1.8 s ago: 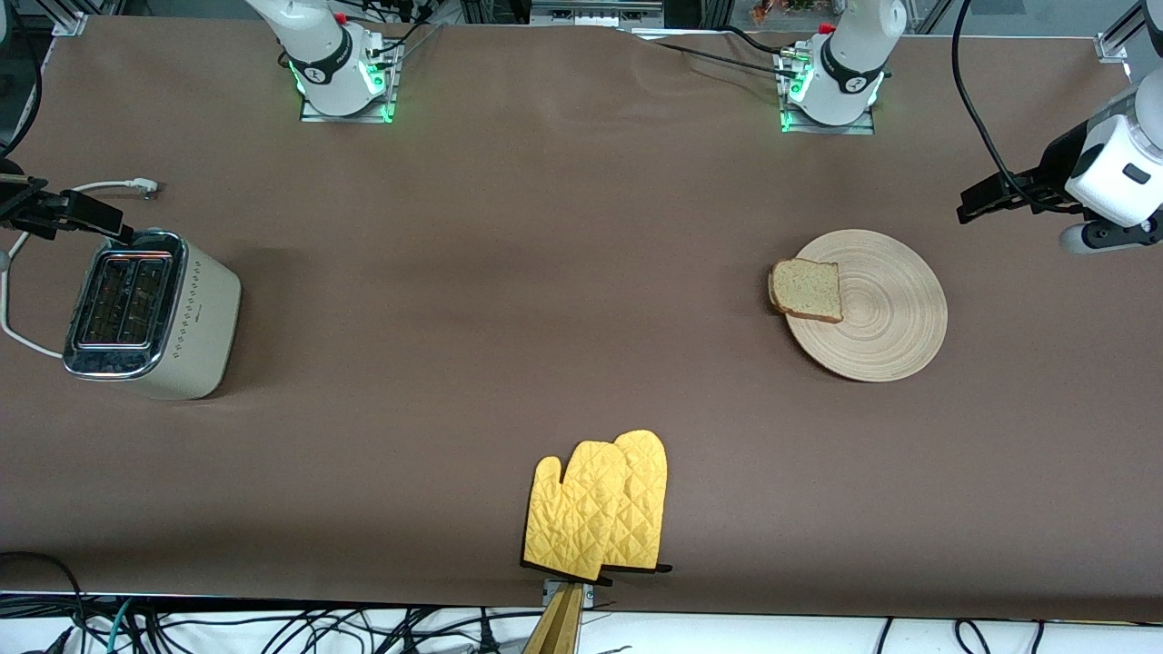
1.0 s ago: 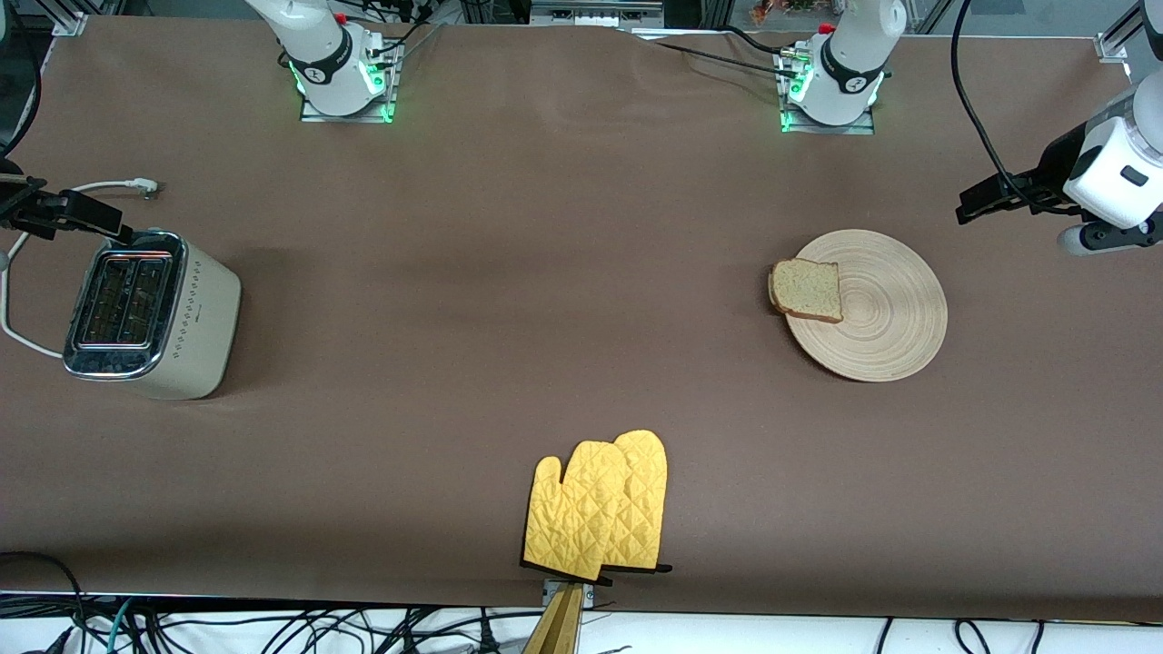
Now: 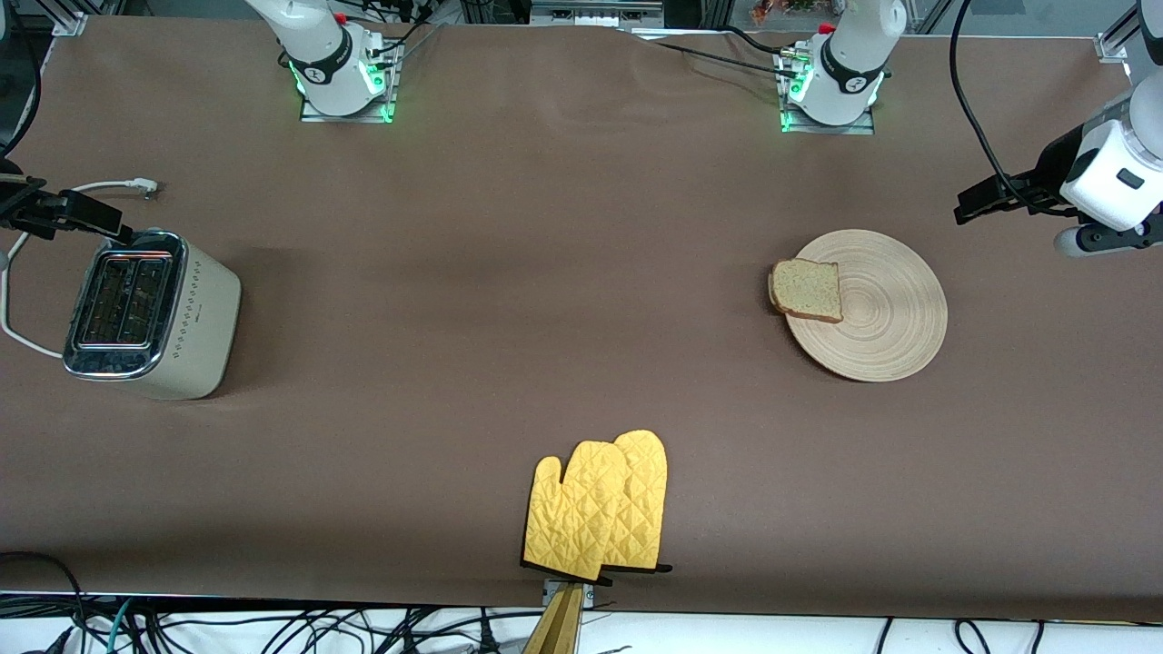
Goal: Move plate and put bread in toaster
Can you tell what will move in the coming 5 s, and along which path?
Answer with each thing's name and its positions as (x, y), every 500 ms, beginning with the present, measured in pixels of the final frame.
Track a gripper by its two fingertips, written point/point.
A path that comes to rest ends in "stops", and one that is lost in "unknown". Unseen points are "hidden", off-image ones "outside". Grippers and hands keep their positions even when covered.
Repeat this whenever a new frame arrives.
robot's left gripper: (960, 216)/(1026, 207) (960, 216)/(1026, 207) (960, 216)/(1026, 207) (959, 217)/(1025, 208) (959, 218)/(1024, 208) (959, 219)/(1024, 209) (1021, 227)/(1079, 229) (1023, 256)/(1052, 269) (987, 276)/(998, 290) (946, 289)/(950, 302) (936, 294)/(939, 306)

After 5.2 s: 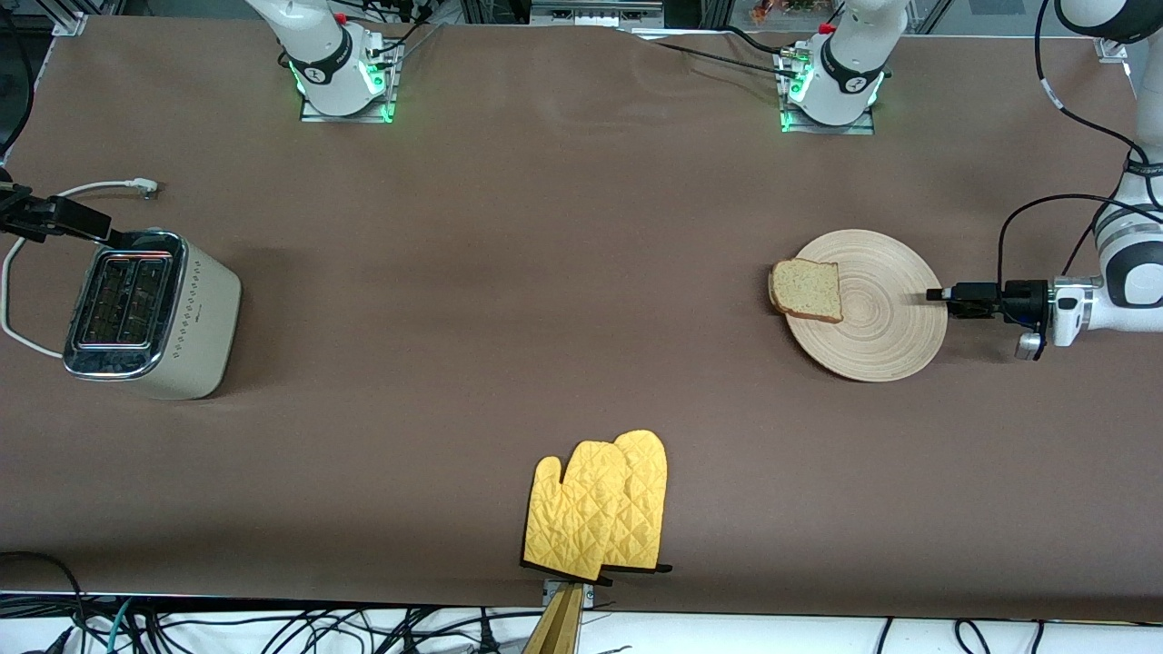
round wooden plate: (865, 305) (865, 305) (865, 305) (858, 306) (810, 308) (725, 315) (639, 321) (565, 327) stops
slice of bread: (805, 289) (805, 289) (807, 289) (800, 288) (756, 285) (672, 294) (587, 304) (514, 312) stops
robot's left gripper: (928, 295)/(931, 306) (915, 300)/(917, 310) (907, 305)/(908, 307) (906, 305)/(906, 307) (869, 319)/(869, 321) (800, 332)/(800, 334) (683, 339)/(684, 340) (613, 328)/(615, 329) (613, 332)/(620, 336) (649, 342)/(664, 349) (782, 338)/(803, 351)
robot's right gripper: (48, 236)/(116, 241) (48, 236)/(116, 242) (48, 236)/(116, 242) (48, 236)/(116, 242) (48, 236)/(116, 242) (48, 236)/(116, 242) (42, 236)/(109, 242) (39, 236)/(105, 243) (71, 252)/(129, 259) (91, 255)/(146, 259) (187, 262)/(226, 261)

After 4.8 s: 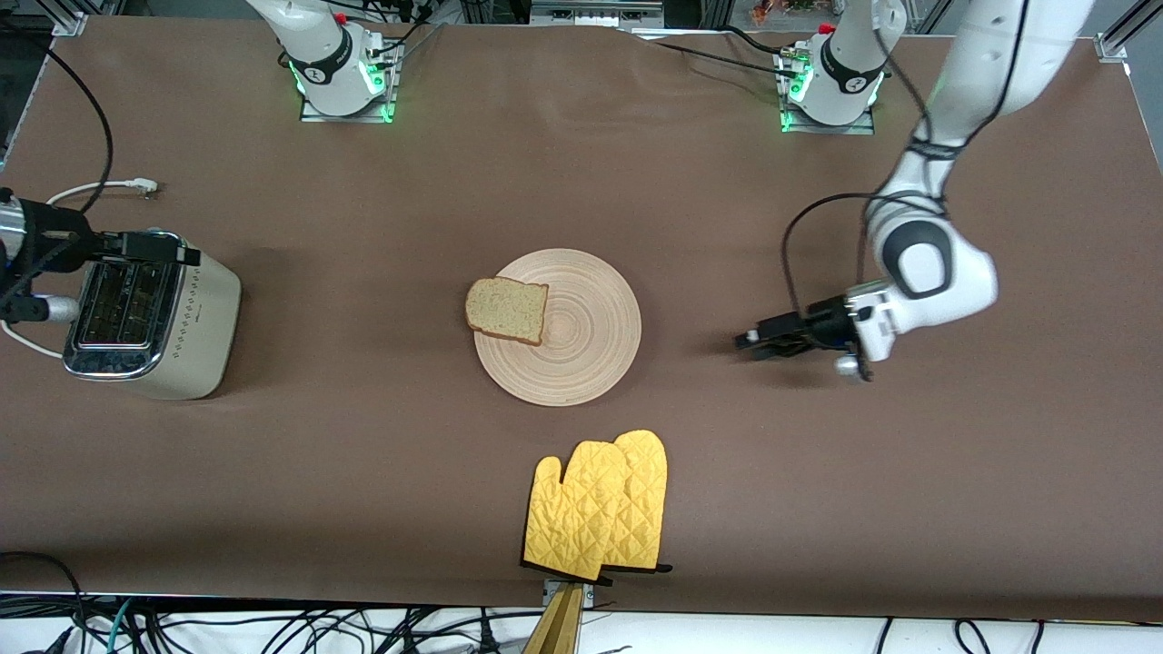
slice of bread: (507, 309) (507, 309) (507, 309) (507, 309) (507, 309) (507, 309) (507, 309) (507, 309) (505, 312) (475, 322) (401, 324)
robot's left gripper: (738, 344)/(754, 355) (823, 323)/(858, 339) (880, 298)/(933, 309) (952, 264)/(1019, 274) (976, 252)/(1047, 245) (958, 234)/(1033, 230) (978, 233)/(1050, 232) (935, 228)/(1009, 228) (959, 215)/(1034, 209) (977, 220)/(1052, 210) (977, 220)/(1051, 210)
robot's right gripper: (158, 259)/(200, 258) (255, 277)/(291, 275) (325, 280)/(356, 282) (381, 284)/(411, 286) (425, 288)/(454, 291) (452, 293)/(482, 296) (461, 295)/(487, 298) (478, 297)/(483, 298) (479, 301)/(481, 301) (467, 314)/(470, 314) (369, 313)/(371, 312)

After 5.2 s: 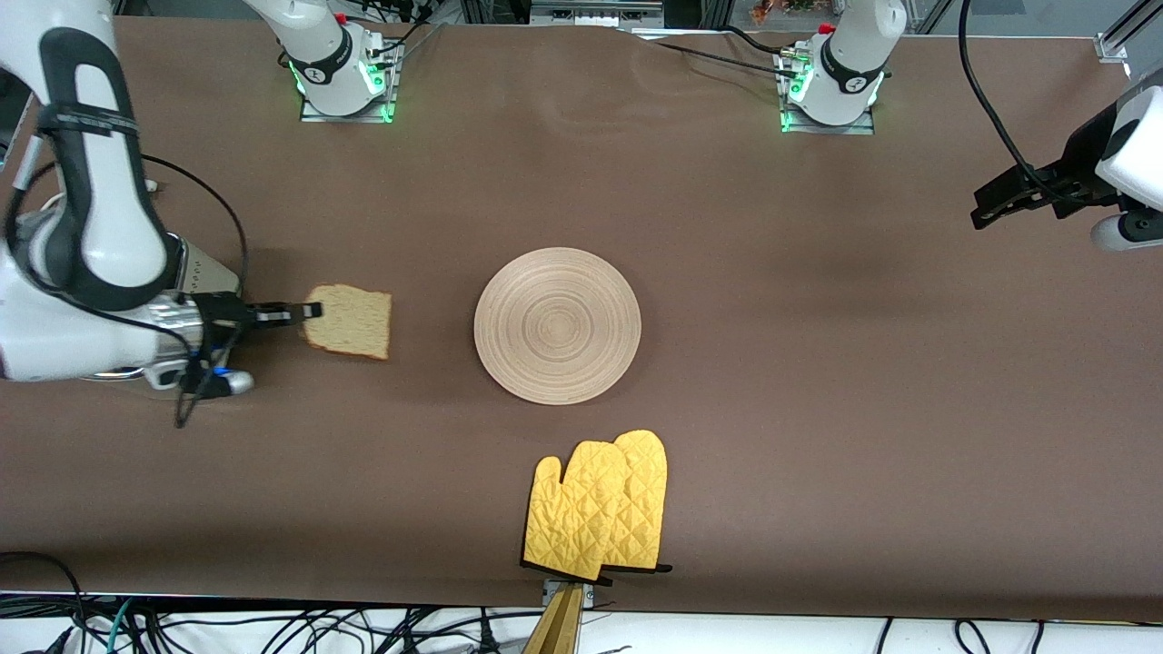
slice of bread: (349, 322) (216, 287) (153, 287) (95, 289) (95, 295) (96, 300) (96, 297) (95, 291) (101, 292) (112, 299) (121, 303)
robot's left gripper: (978, 220)/(1052, 210) (993, 226)/(1063, 212) (1005, 228)/(1073, 212) stops
robot's right gripper: (317, 308)/(320, 308) (181, 271)/(185, 271) (88, 260)/(93, 261) (58, 270)/(63, 271) (68, 284)/(73, 285) (56, 287)/(61, 288) (49, 280)/(54, 281) (52, 273)/(57, 273) (64, 277)/(69, 278) (75, 285)/(80, 286) (107, 300)/(112, 301)

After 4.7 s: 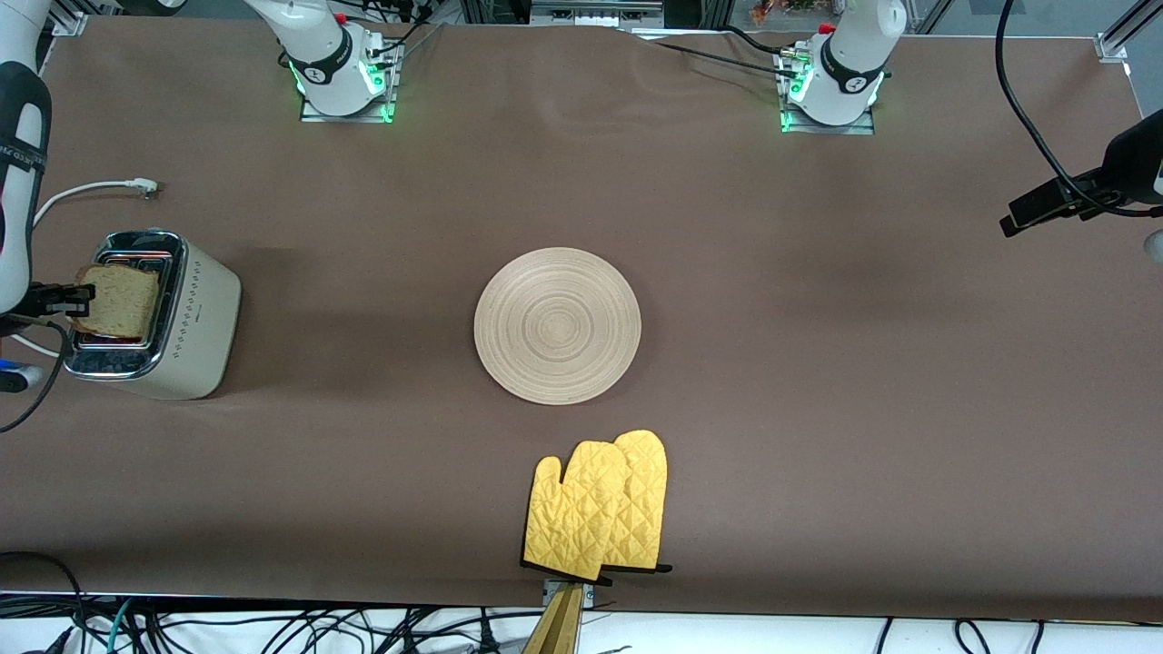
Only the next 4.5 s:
robot's right gripper: (87, 290)/(92, 290) (115, 301)/(120, 302) (125, 303)/(138, 305) (80, 312)/(137, 321) (31, 296)/(92, 302) (86, 301)/(149, 298) (46, 304)/(122, 301) (7, 261)/(87, 261) (31, 239)/(106, 244) (41, 243)/(115, 247)

